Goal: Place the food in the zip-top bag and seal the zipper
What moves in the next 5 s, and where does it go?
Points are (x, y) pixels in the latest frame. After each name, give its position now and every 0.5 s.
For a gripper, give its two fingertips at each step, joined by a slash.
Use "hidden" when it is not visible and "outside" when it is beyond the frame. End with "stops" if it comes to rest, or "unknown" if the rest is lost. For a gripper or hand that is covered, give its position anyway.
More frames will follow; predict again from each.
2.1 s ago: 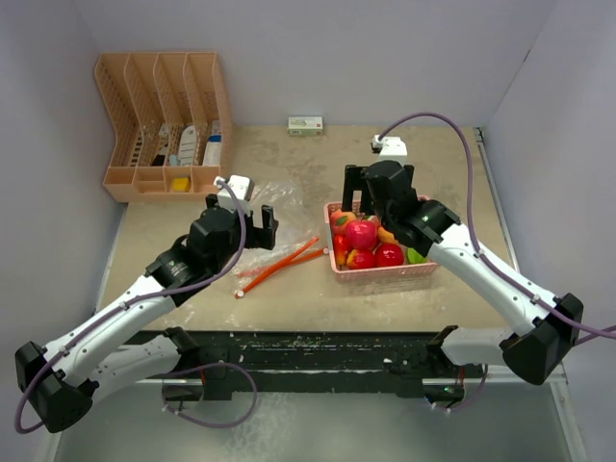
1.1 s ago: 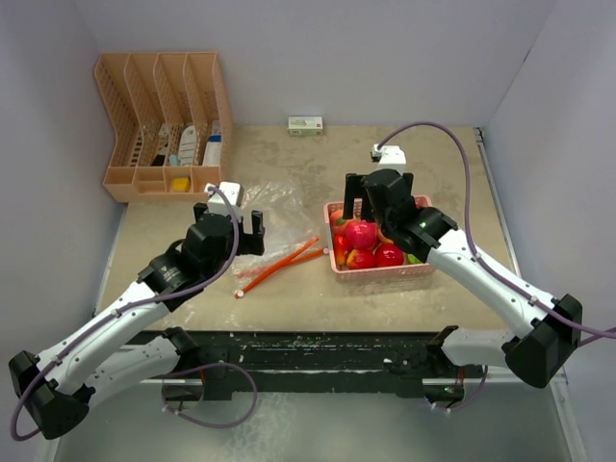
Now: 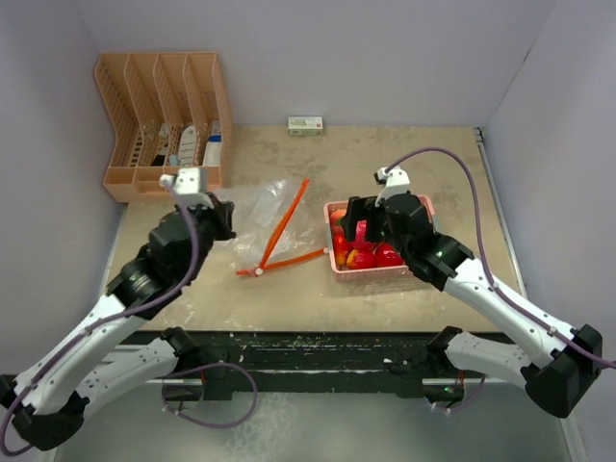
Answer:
clear zip-top bag with orange zipper: (260, 218) (253, 201) (258, 200) (264, 201) (270, 204) (287, 209) (283, 191) (268, 177) (261, 175) (260, 178) (261, 181)
robot's left gripper: (231, 202)/(231, 202) (212, 191)/(212, 191) (220, 191)/(220, 191) (223, 193)/(223, 193) (231, 196)/(231, 196) (207, 205)/(242, 208) (247, 203)/(275, 215) (266, 200)/(290, 214) (277, 200)/(302, 215) (278, 196)/(303, 207) (282, 192)/(298, 198)
robot's right gripper: (342, 219)/(375, 213) (316, 218)/(338, 202) (298, 220)/(310, 201) (290, 216)/(300, 202) (290, 202)/(293, 199) (319, 190)/(319, 190) (315, 169)/(315, 169) (302, 173)/(302, 173) (294, 174)/(294, 174) (295, 178)/(295, 178) (295, 183)/(295, 183)

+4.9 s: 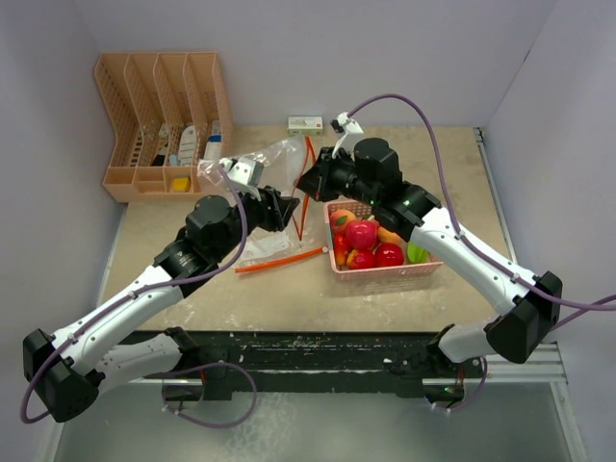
clear zip-top bag with orange zipper: (261, 180) (264, 185) (266, 191) (266, 201) (274, 211) (272, 220) (267, 212) (266, 211) (275, 223) stops
pinkish-red apple: (361, 235) (361, 235) (361, 235) (361, 235) (361, 235) (361, 235) (361, 235) (361, 235) (361, 235) (367, 231) (319, 232)
robot's left gripper: (281, 192)/(298, 199) (284, 194)/(297, 198) (276, 197)/(276, 197) (250, 212)/(250, 212) (254, 217)/(254, 217) (254, 218)/(254, 218) (242, 211)/(242, 211) (245, 224)/(245, 224) (257, 224)/(257, 224) (259, 225)/(259, 225) (265, 221)/(265, 221)
robot's right gripper: (295, 182)/(295, 182) (292, 187)/(292, 187) (307, 196)/(307, 196) (308, 209)/(327, 206) (326, 218)/(361, 214) (300, 231)/(325, 215) (328, 221)/(362, 219) (342, 227)/(377, 228) (347, 232)/(379, 233) (351, 232)/(378, 232) (308, 239)/(325, 225)

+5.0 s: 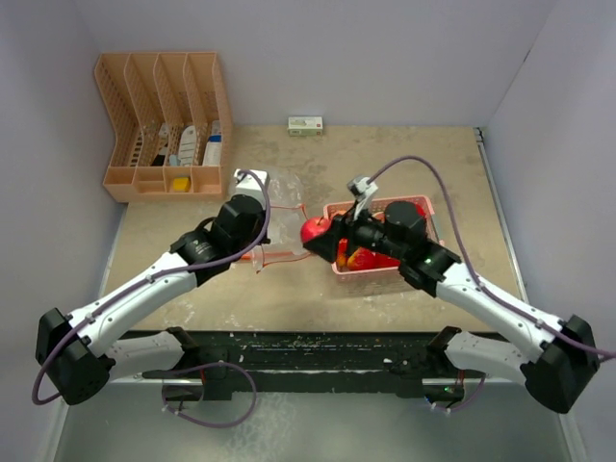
clear zip-top bag with orange zipper: (277, 225) (278, 228) (282, 232) (289, 232) (293, 229) stops
pinkish-red apple: (316, 232) (300, 227) (286, 229) (264, 256) (269, 253) (273, 253) stops
orange peach: hidden hidden hidden hidden (391, 233) (391, 233) (391, 233) hidden (352, 204) (311, 205) (311, 208)
robot's left gripper: (265, 221)/(265, 221) (276, 218)/(276, 218) (287, 224)/(287, 224) (291, 225)/(291, 225) (288, 224)/(288, 224) (288, 227)/(288, 227) (288, 228)/(288, 228) (288, 228)/(288, 228) (290, 231)/(290, 231) (292, 230)/(292, 230) (294, 227)/(294, 227)
robot's right gripper: (305, 243)/(321, 228) (282, 232)/(302, 220) (287, 212)/(315, 203) (304, 217)/(336, 206) (367, 214)/(400, 220) (376, 220)/(407, 229) (378, 235)/(408, 243) (386, 218)/(412, 224) (323, 218)/(344, 210) (298, 220)/(314, 209) (297, 214)/(324, 206)

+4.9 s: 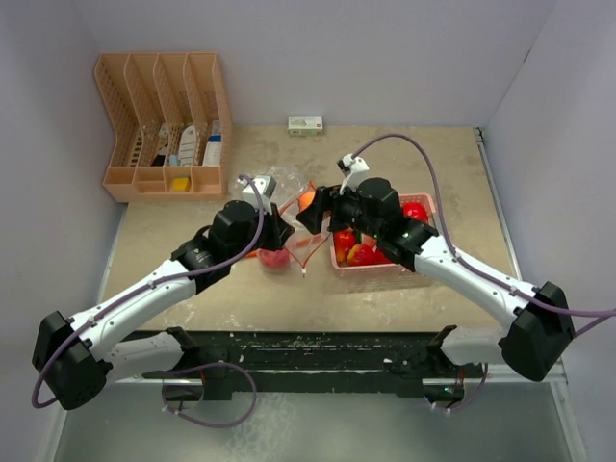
clear zip-top bag with orange zipper: (294, 232) (297, 229) (300, 240) (306, 235) (302, 233) (288, 230) (287, 231) (289, 229) (292, 233) (294, 237) (294, 239)
pinkish-red apple: (274, 255) (277, 252) (275, 263) (285, 261) (280, 257) (260, 249) (258, 246) (264, 250) (267, 252) stops
orange peach: (312, 204) (302, 237) (300, 248) (309, 245) (304, 244) (287, 237) (285, 235) (289, 238) (292, 241) stops
dark red apple: (390, 253) (390, 253) (390, 253) (390, 253) (390, 253) (390, 253) (390, 253) (392, 244) (378, 220) (330, 206) (312, 216)
robot's left gripper: (293, 228)/(293, 228) (297, 222)/(297, 222) (297, 223)/(297, 223) (294, 223)/(294, 223) (288, 222)/(288, 222) (274, 218)/(274, 218) (273, 217)/(273, 217) (273, 218)/(273, 218) (279, 222)/(279, 222) (284, 223)/(284, 223) (286, 223)/(286, 223)
robot's right gripper: (298, 216)/(322, 208) (317, 212)/(348, 205) (359, 236)/(392, 242) (353, 223)/(384, 223) (369, 214)/(403, 219) (384, 245)/(418, 253) (376, 248)/(407, 255) (382, 248)/(404, 254) (378, 198)/(402, 201) (317, 203)/(337, 197) (297, 216)/(317, 209)

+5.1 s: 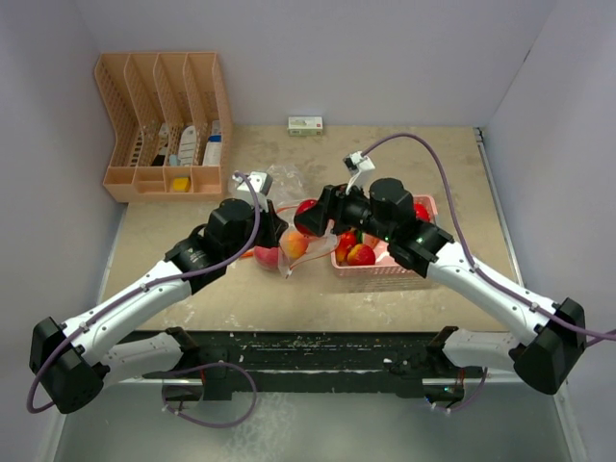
pinkish-red apple: (268, 255) (263, 255) (258, 253) (246, 248) (246, 254) (249, 255) (255, 256) (260, 256) (268, 261) (286, 272) (284, 269)
orange peach: (295, 244) (293, 244) (289, 243) (277, 238) (275, 242) (277, 244) (283, 246) (289, 247) (288, 246) (287, 245) hidden
dark red apple: (309, 218) (308, 244) (304, 243) (295, 239) (295, 242) (297, 245) (302, 247) (306, 249) (306, 244) (309, 232) (309, 235)
red-yellow apple: (361, 256) (361, 256) (361, 256) (361, 256) (361, 256) (357, 252) (342, 236) (326, 224) (312, 223) (312, 209) (319, 228)
robot's left gripper: (286, 223)/(286, 223) (286, 223)/(286, 223) (284, 223)/(284, 223) (269, 215)/(269, 215) (271, 216)/(271, 216) (269, 218)/(269, 218) (279, 222)/(279, 222) (287, 221)/(287, 221) (288, 221)/(288, 221) (295, 220)/(295, 220) (298, 221)/(298, 221)
robot's right gripper: (297, 216)/(317, 210) (297, 220)/(324, 212) (345, 205)/(380, 206) (349, 246)/(382, 248) (344, 258)/(376, 259) (354, 256)/(377, 256) (356, 214)/(379, 209) (318, 233)/(336, 219) (301, 243)/(319, 231) (298, 213)/(323, 204) (298, 214)/(329, 200)

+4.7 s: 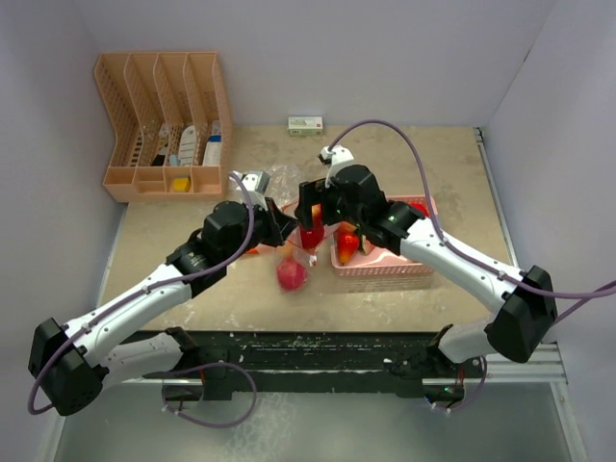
clear zip-top bag with orange zipper: (301, 242) (297, 241) (295, 239) (293, 236) (301, 220) (273, 230) (271, 242) stops
pinkish-red apple: (292, 275) (279, 266) (272, 262) (271, 264) (311, 242) (259, 256) (251, 252) stops
orange peach: (289, 246) hidden hidden hidden (316, 211) (265, 225) (267, 229) (269, 231) stops
dark red apple: (311, 234) (308, 235) (304, 235) (299, 234) (317, 223) (279, 237) (272, 251) (275, 251) stops
red-yellow apple: (317, 216) (320, 236) (319, 243) (313, 236) (303, 240) (254, 241) (254, 236) (256, 237) stops
red-orange pear: (347, 246) (347, 246) (347, 246) (347, 246) (347, 246) (349, 248) (349, 248) (349, 248) (349, 248) (350, 249) (356, 236)
robot's left gripper: (298, 220)/(298, 220) (297, 220)/(297, 220) (292, 218)/(292, 218) (289, 217)/(289, 217) (277, 220)/(277, 220) (239, 210)/(239, 210) (249, 216)/(249, 216) stops
robot's right gripper: (294, 213)/(325, 202) (311, 214)/(344, 204) (320, 240)/(344, 233) (330, 236)/(330, 236) (328, 200)/(328, 200) (327, 205)/(328, 205) (330, 209)/(363, 199) (343, 231)/(373, 229) (340, 238)/(363, 237) (342, 248)/(362, 248) (347, 229)/(367, 228)

